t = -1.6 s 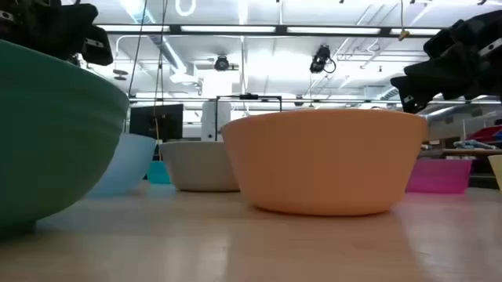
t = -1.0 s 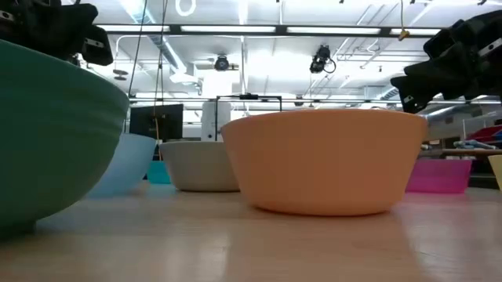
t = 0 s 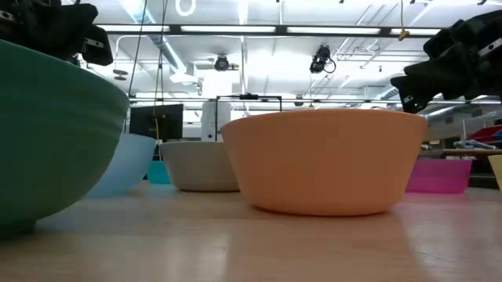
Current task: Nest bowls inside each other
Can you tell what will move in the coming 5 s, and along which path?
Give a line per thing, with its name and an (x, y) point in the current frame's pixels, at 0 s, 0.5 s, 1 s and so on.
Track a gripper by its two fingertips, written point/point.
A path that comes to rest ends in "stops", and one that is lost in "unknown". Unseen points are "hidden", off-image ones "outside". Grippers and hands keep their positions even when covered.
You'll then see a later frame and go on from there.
robot's left gripper: (89, 7)/(88, 6) outside outside outside outside outside outside (119, 83)/(118, 81) (123, 89)/(121, 88) (149, 56)/(149, 55) (150, 48)/(151, 46)
robot's right gripper: (402, 74)/(392, 82) (400, 57)/(389, 66) outside/(404, 14) (391, 20)/(384, 33) (386, 35)/(380, 48) (386, 34)/(380, 46) (369, 22)/(366, 31) (368, 44)/(367, 48) (343, 42)/(345, 45) (339, 126)/(345, 128) (346, 143)/(356, 145)

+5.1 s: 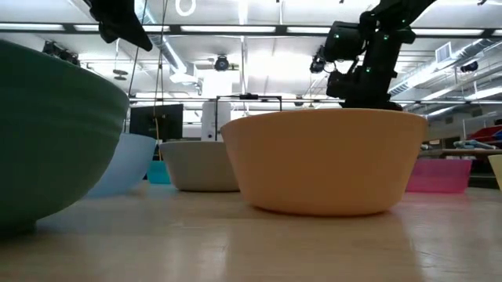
pale mint green bowl: hidden hidden hidden hidden (211, 47) (130, 90) (107, 144) (107, 146) (99, 145) stops
robot's left gripper: (150, 48)/(151, 46) (150, 48)/(151, 46) (150, 48)/(151, 46) (156, 42)/(156, 41) outside outside outside outside outside outside outside
robot's right gripper: (350, 144)/(359, 145) (351, 160)/(361, 161) (344, 167)/(345, 167) (323, 122)/(323, 122) (211, 57)/(211, 57) (150, 101)/(150, 101) (126, 107)/(134, 112) (150, 67)/(160, 71) (134, 123)/(145, 125) (173, 107)/(180, 108) (240, 87)/(237, 98)

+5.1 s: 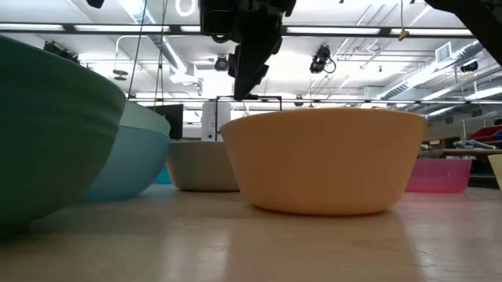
gray beige bowl: (210, 166) (210, 166) (200, 151) (175, 113) (150, 76) (119, 88) (96, 141) stops
orange bowl: (323, 161) (323, 161) (323, 161) (323, 161) (323, 161) (323, 161) (323, 161) (323, 161) (323, 161) (326, 162) (286, 102)
robot's left gripper: outside outside outside outside outside outside outside (132, 2)/outside (135, 8)/(134, 4) (135, 9)/(135, 6) (140, 5)/(140, 2)
robot's right gripper: (238, 89)/(235, 100) (219, 134)/(219, 138) (223, 172)/(223, 172) (203, 77)/(203, 77) outside outside/(122, 3) (153, 22)/(155, 38) (314, 83)/(311, 91) (330, 140)/(325, 143) (325, 176)/(322, 177) (268, 109)/(268, 109)

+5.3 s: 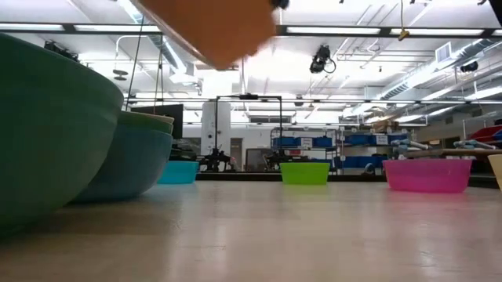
orange bowl: (210, 13) (118, 28) (98, 89) (93, 117) (89, 122) (86, 127) stops
robot's left gripper: outside outside outside outside outside outside (18, 18)/(20, 10) outside outside outside outside
robot's right gripper: (202, 37)/(202, 38) (146, 43)/(146, 43) (139, 74)/(143, 78) (163, 56)/(170, 65) (258, 61)/(259, 62) outside (385, 2)/(384, 5) (415, 19)/(407, 22) (435, 11)/(422, 16) stops

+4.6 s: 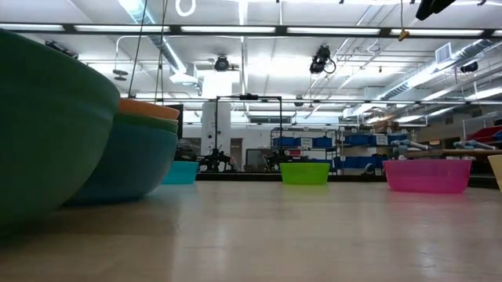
green ribbed bowl: (21, 132) (21, 132) (39, 83) (69, 0) (107, 47) (80, 94) (84, 105) (88, 114) stops
robot's left gripper: outside outside outside outside (73, 45)/(74, 45) (46, 66)/(52, 66) (35, 59)/(49, 60) outside outside outside outside
robot's right gripper: (435, 10)/(422, 16) (434, 8)/(422, 15) (434, 8)/(422, 15) (431, 8)/(419, 14) (421, 12)/(411, 17) (416, 9)/(406, 14) (412, 11)/(403, 16) (395, 84)/(395, 84) (415, 130)/(416, 134) (319, 103)/(329, 111) (271, 133)/(281, 134)

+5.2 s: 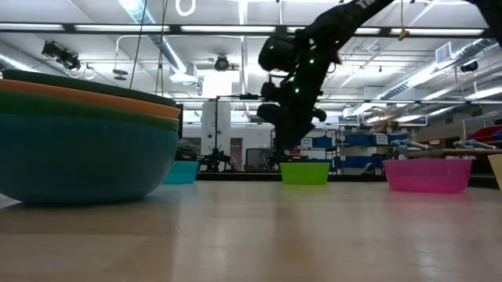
small lime green bowl: (304, 173) (304, 173) (304, 173) (304, 173) (256, 121) hidden hidden hidden hidden hidden hidden
robot's right gripper: (276, 152)/(285, 150) (283, 160)/(292, 159) (285, 164)/(295, 163) (290, 176)/(293, 176) (238, 110)/(238, 110) outside (99, 9)/(109, 26) (260, 72)/(266, 72) (377, 98)/(385, 99) (404, 168)/(413, 164) (400, 180)/(401, 180)

